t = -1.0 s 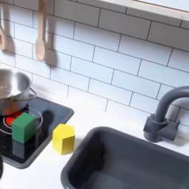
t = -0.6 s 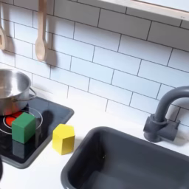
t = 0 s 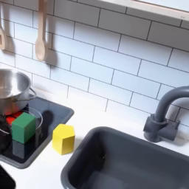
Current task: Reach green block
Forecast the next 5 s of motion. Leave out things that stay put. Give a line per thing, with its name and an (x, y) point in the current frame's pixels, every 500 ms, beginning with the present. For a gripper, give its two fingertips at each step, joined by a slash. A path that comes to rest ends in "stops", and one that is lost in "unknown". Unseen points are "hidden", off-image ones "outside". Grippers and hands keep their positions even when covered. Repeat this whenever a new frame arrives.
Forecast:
black robot gripper: outside outside (0, 171)/(0, 159) (5, 153)/(0, 142) (13, 138)/(0, 128) (21, 128)/(0, 118) (25, 128)/(0, 117) (28, 128)/(0, 117) (28, 129)/(0, 118) (28, 133)/(0, 123) (28, 138)/(0, 127)

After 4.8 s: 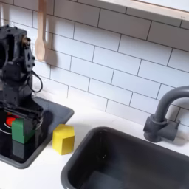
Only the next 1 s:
black robot gripper: (28, 135)/(0, 124) (28, 141)/(1, 130) (28, 143)/(1, 132)

